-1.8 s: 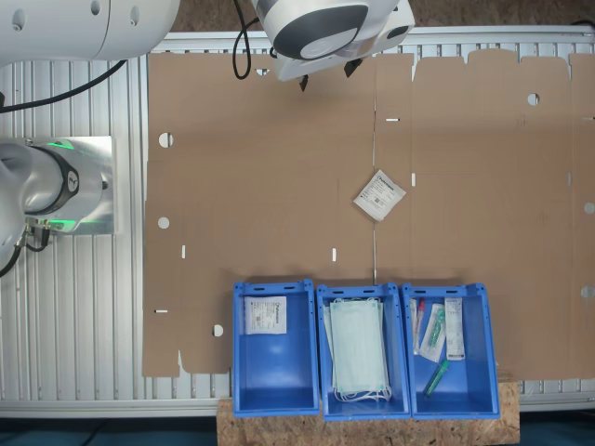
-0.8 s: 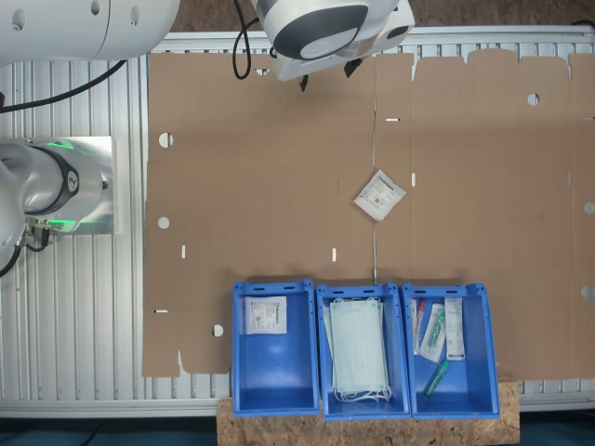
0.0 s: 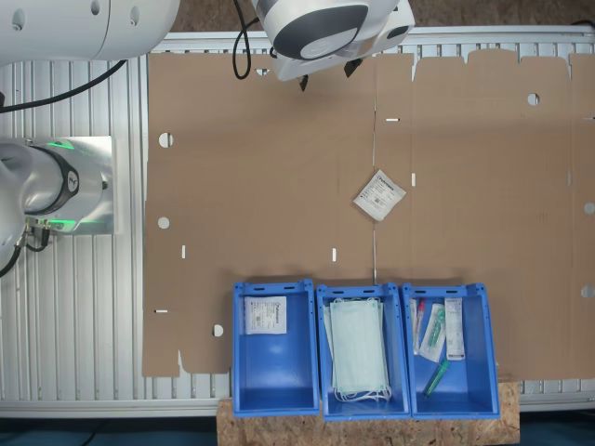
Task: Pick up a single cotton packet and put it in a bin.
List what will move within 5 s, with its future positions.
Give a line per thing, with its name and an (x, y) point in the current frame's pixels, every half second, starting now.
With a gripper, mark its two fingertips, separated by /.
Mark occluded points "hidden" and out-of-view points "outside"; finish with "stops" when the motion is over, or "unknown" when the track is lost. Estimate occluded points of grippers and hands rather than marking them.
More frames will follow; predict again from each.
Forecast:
gripper: (347, 74)/(304, 88) (347, 74)/(304, 88) (347, 74)/(304, 88) (347, 74)/(304, 88) (347, 74)/(304, 88) (348, 77)/(305, 90) (357, 91)/(315, 107) (377, 109)/(337, 134) (382, 115)/(347, 145) (389, 139)/(358, 172) (398, 163)/(370, 197)

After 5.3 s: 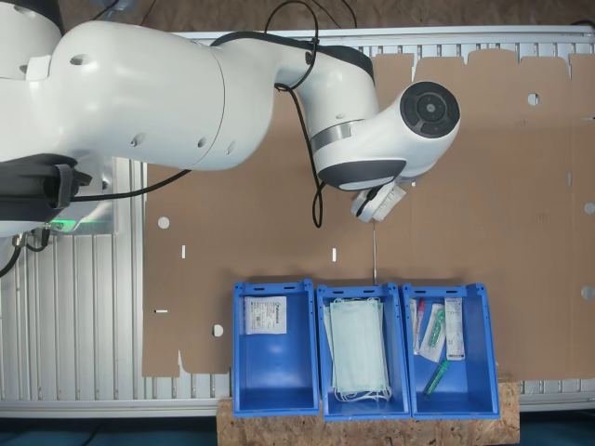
gripper: (400, 167)/(375, 201) (401, 168)/(378, 202) (401, 173)/(379, 206) (395, 180)/(373, 213) (392, 187)/(371, 218) stops

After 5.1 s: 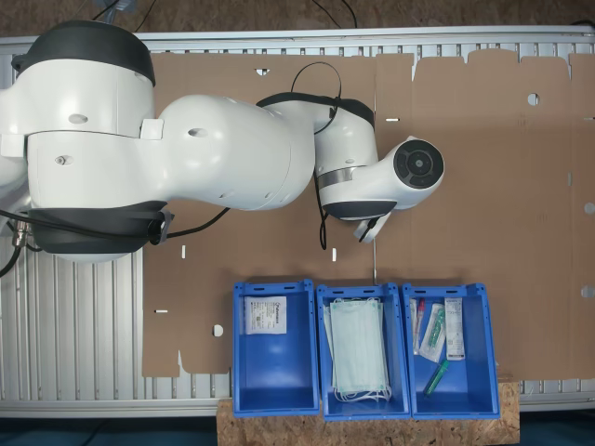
gripper: (394, 188)/(373, 219) (394, 188)/(373, 219) (387, 197)/(378, 211) (384, 201)/(381, 206) (384, 201)/(381, 206) (384, 201)/(381, 206) (392, 195)/(388, 200) (404, 171)/(400, 177) (359, 169)/(354, 175) (321, 219)/(315, 224) (296, 296)/(289, 299)

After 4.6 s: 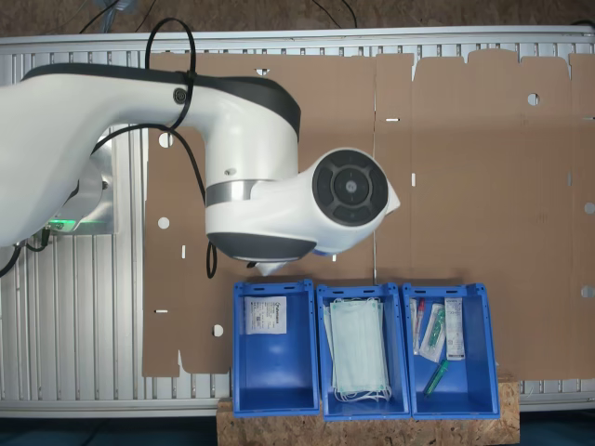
white cotton packet: hidden hidden hidden hidden hidden hidden hidden (278, 332) (284, 343) stops
gripper: (318, 236)/(311, 240) (292, 307)/(284, 309) (281, 341)/(274, 342) (278, 354)/(271, 356) (280, 355)/(272, 357) (280, 355)/(273, 357) (280, 355)/(273, 357) (289, 353)/(265, 360) (301, 349)/(254, 364) stops

